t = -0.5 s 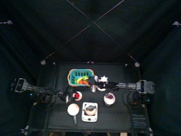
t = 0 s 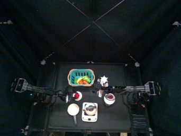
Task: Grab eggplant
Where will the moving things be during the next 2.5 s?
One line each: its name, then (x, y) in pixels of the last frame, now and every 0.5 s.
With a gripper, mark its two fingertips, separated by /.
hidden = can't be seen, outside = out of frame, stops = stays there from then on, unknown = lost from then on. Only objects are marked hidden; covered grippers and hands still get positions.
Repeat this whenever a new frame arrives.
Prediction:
robot's right gripper: (90, 91)/(91, 85) (104, 100)/(105, 93) (107, 102)/(109, 96) (108, 103)/(109, 97) (108, 102)/(109, 96) (108, 101)/(109, 97)

